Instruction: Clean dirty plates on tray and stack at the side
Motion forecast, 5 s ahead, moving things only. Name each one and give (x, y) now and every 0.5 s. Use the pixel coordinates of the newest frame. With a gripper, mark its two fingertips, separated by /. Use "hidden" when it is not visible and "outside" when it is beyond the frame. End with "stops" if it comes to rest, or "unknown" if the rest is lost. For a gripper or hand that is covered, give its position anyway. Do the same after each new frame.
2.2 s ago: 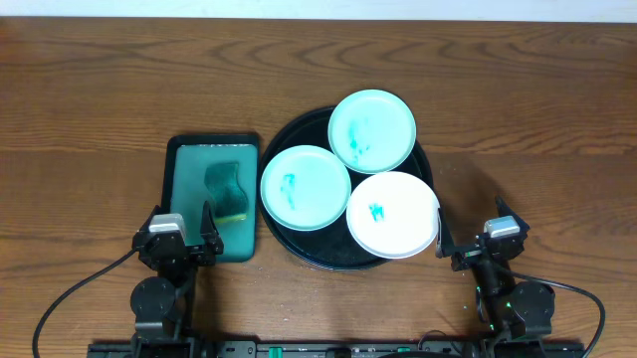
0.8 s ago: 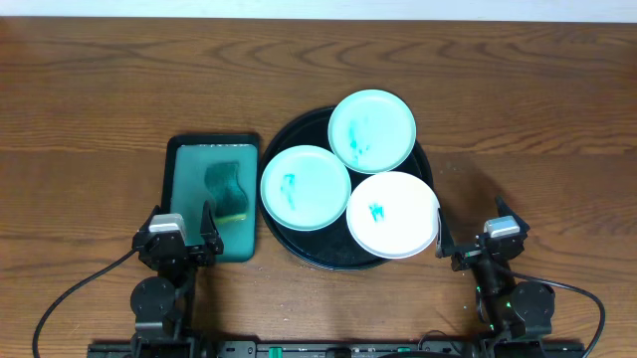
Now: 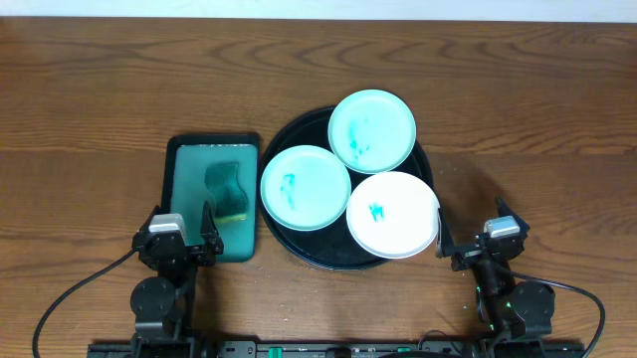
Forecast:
robot's left gripper: (162, 207)/(207, 204) (162, 207)/(207, 204) (162, 208)/(207, 204) (168, 201)/(207, 189) (191, 202)/(230, 183) (192, 210)/(237, 188) (192, 205)/(237, 183) (193, 198)/(238, 176) (195, 197)/(237, 177) (212, 189)/(220, 185) (215, 181)/(217, 181)
robot's right gripper: (439, 210)/(493, 198) (439, 210)/(493, 198) (439, 210)/(493, 198) (439, 210)/(493, 198) (440, 210)/(493, 198) (439, 210)/(492, 198) (432, 214)/(483, 198) (416, 170)/(464, 166) (380, 175)/(426, 165) stops

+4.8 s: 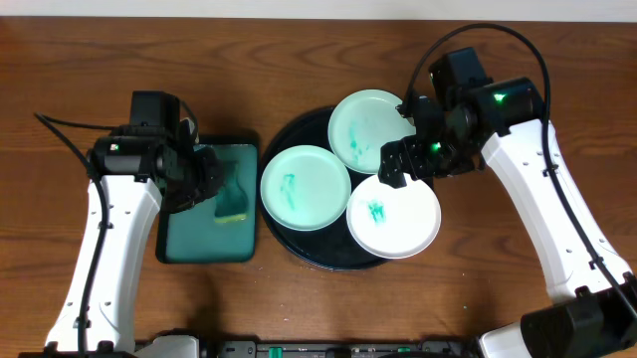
robot's left gripper: (215, 186)/(217, 185) (215, 152)/(217, 152) (200, 167)/(233, 162) stops
robot's right gripper: (381, 177)/(426, 168) (375, 160)/(421, 149) (401, 151)/(401, 151) (400, 148)/(412, 148) (408, 145)/(409, 145) (372, 147)/(399, 148) (331, 162)/(371, 158) (323, 167)/(355, 165) (326, 175)/(356, 175) (324, 181)/(349, 182) (336, 186)/(343, 186)

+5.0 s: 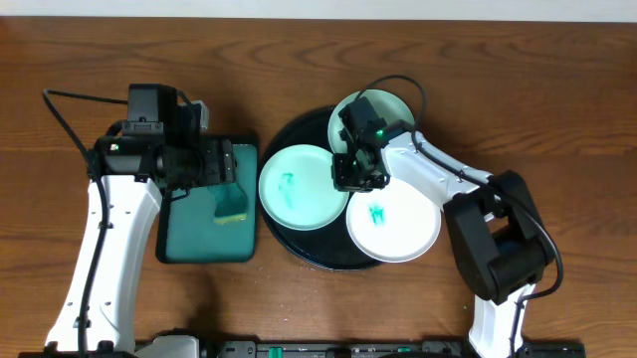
robot's left gripper: (196, 170)/(236, 164) (200, 169)/(232, 165) (199, 178)/(219, 174) (214, 192)/(228, 189) (219, 193)/(244, 186) (228, 190)/(229, 190) (211, 162)/(213, 161) (195, 186)/(227, 177) (212, 204)/(238, 196) (218, 201)/(241, 194) (212, 193)/(240, 185)

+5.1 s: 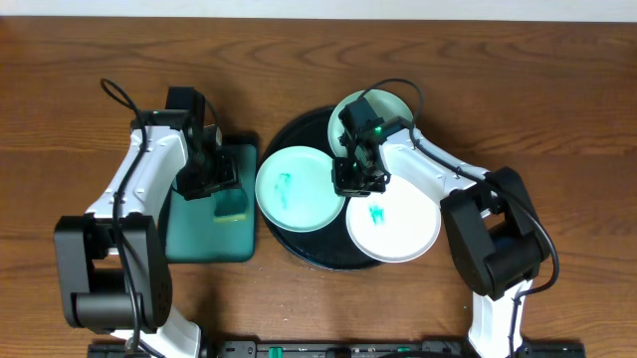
green and yellow sponge: (226, 191) (226, 190) (225, 188) hidden hidden hidden hidden (267, 173) (286, 188) stops
robot's left gripper: (213, 192)/(239, 185) (216, 196)/(242, 188) (230, 193)/(233, 192) (197, 150)/(200, 149) (185, 128)/(188, 128) (184, 137)/(188, 137) (220, 176)/(224, 176) (252, 178)/(254, 177) (293, 196)/(295, 196) (280, 195)/(293, 193) (270, 192)/(292, 189)

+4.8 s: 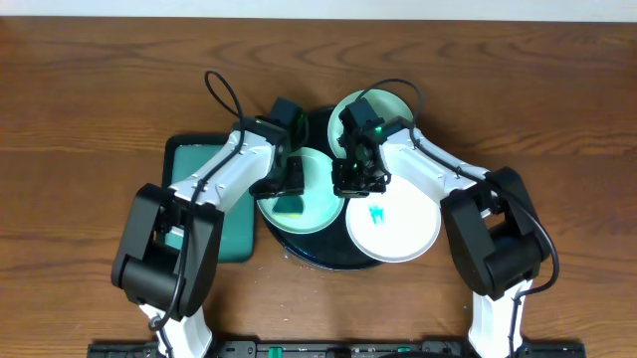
green and yellow sponge: (289, 191) (293, 188) (293, 189) (293, 192) (299, 193) (316, 195) (316, 198) (296, 200) (303, 193) (311, 186) (287, 182)
robot's left gripper: (273, 193)/(293, 190) (273, 187)/(299, 184) (279, 186)/(299, 184) (291, 189)/(293, 189) (301, 191)/(303, 191) (326, 191)/(328, 191) (316, 201)/(318, 201) (281, 198)/(283, 198) (269, 185)/(271, 185) (312, 183)/(314, 183) (278, 180)/(280, 180)

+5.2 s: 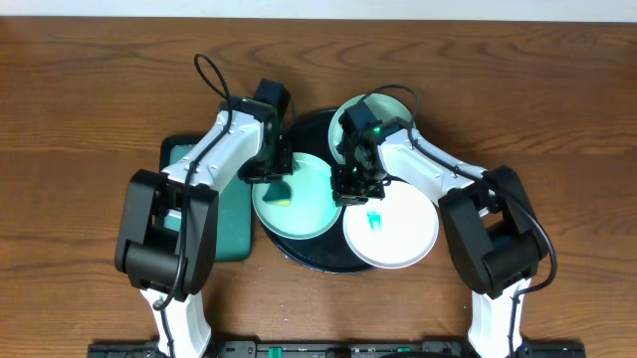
green and yellow sponge: (278, 180) (274, 193) (311, 207) (281, 189) (241, 178) (223, 190) (212, 196) stops
mint green plate: (297, 196) (298, 201) (298, 202) (298, 201) (298, 201) (298, 201) (298, 201) (300, 204) (304, 210) (304, 216) (298, 190)
robot's left gripper: (270, 180)/(272, 180) (271, 193)/(273, 193) (321, 210)/(323, 210) (284, 181)/(286, 180) (202, 169)/(205, 169) (209, 191)/(211, 191) (194, 200)/(224, 193) (176, 197)/(220, 184) (171, 212)/(216, 199) (171, 220)/(217, 207) (172, 220)/(218, 207)
robot's right gripper: (339, 204)/(339, 204) (339, 204)/(339, 204) (340, 204)/(340, 204) (340, 204)/(340, 204) (339, 204)/(339, 204) (339, 204)/(339, 204) (339, 204)/(339, 204) (342, 209)/(342, 209) (360, 212)/(360, 212) (349, 210)/(349, 210) (363, 175)/(363, 175)

